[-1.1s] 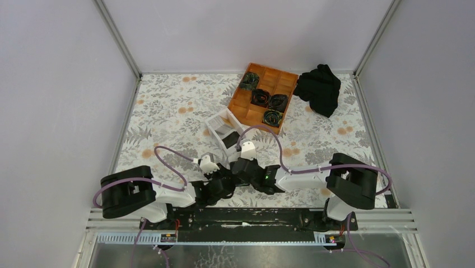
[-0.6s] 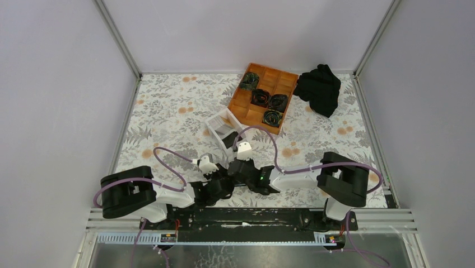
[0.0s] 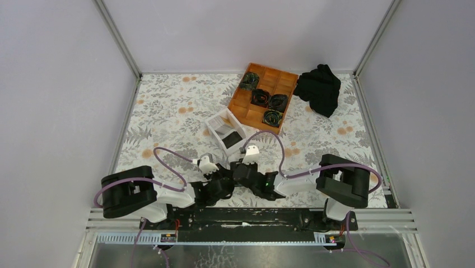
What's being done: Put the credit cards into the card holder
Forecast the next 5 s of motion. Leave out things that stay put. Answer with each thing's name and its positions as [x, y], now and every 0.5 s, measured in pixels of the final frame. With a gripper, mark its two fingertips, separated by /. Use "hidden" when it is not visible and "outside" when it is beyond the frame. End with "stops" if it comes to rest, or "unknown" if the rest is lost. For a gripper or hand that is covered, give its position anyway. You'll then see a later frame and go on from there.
black card holder: [239, 174] [242, 175] [247, 178] [247, 178] [248, 178] [250, 176] [253, 174] [258, 172] stops
robot's left gripper: [231, 173]/[233, 172] [232, 173]/[234, 172] [235, 174]/[238, 173] [236, 174]/[238, 173] [237, 174]/[239, 173] [238, 173]/[241, 172] stops
robot's right gripper: [240, 171]/[240, 171] [241, 174]/[241, 174] [245, 177]/[245, 177] [246, 177]/[246, 177] [248, 177]/[248, 177] [249, 175]/[249, 175] [250, 171]/[250, 171] [254, 168]/[255, 168] [255, 167]/[258, 168] [252, 161]/[256, 161] [263, 165]/[263, 165]

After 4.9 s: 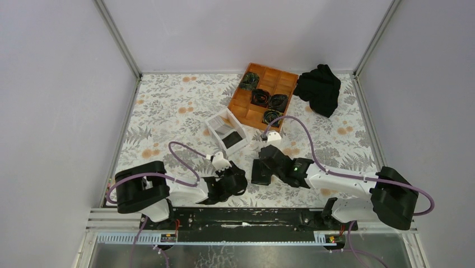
robot's left gripper: [241, 172]/[243, 171] [241, 172]/[243, 171] [241, 172]/[244, 171] [244, 171]/[246, 170] [244, 172]/[246, 171] [244, 172]/[246, 171] [244, 172]/[247, 171] [244, 172]/[246, 171] [244, 171]/[247, 170] [243, 172]/[246, 171] [224, 173]/[242, 168]
robot's right gripper: [261, 164]/[261, 164] [267, 167]/[267, 167] [268, 167]/[268, 167] [265, 168]/[265, 168] [265, 152]/[265, 152] [271, 172]/[271, 172] [266, 161]/[266, 161] [266, 165]/[266, 165] [266, 167]/[266, 167] [267, 161]/[269, 161] [275, 156]/[289, 156]

